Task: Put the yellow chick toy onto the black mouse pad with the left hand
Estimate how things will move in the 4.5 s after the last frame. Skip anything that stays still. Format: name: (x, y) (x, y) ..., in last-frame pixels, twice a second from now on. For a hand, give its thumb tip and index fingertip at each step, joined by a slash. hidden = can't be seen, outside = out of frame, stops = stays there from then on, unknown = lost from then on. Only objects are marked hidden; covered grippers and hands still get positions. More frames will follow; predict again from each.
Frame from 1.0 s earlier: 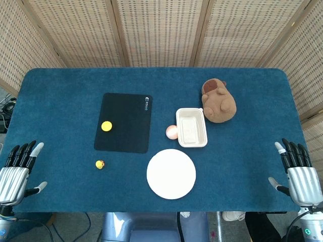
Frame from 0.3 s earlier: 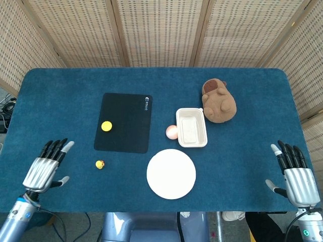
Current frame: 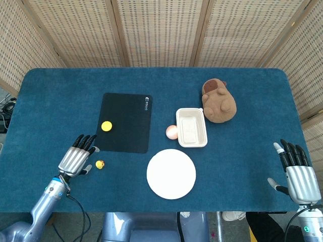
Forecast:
yellow chick toy: (100, 164) (100, 164) (100, 164) (100, 164) (100, 164) (98, 143) (104, 127) stops
left robot hand: (91, 166)/(98, 151) (97, 165)/(104, 156) (94, 169)/(101, 157) (95, 170)/(102, 158) (96, 168)/(101, 159) (95, 146)/(99, 138) (101, 131)/(104, 123) (101, 128)/(104, 120) (91, 131)/(91, 117) (67, 140)/(61, 109)

